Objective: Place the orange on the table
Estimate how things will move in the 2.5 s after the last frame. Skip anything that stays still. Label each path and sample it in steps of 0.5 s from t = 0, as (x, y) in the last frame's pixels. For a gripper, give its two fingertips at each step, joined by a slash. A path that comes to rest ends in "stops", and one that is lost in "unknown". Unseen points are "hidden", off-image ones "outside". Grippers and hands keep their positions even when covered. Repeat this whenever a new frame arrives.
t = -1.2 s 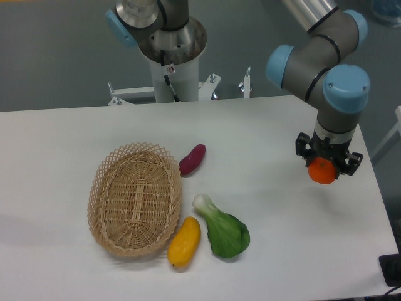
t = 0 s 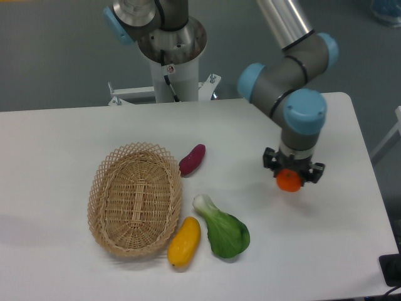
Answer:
orange: (289, 179) (272, 184) (265, 188) stops
gripper: (294, 182)/(282, 179) (271, 186)/(259, 182) (281, 192)/(249, 181) (311, 188)/(276, 179) (343, 179)/(305, 168) (353, 174)/(317, 162)

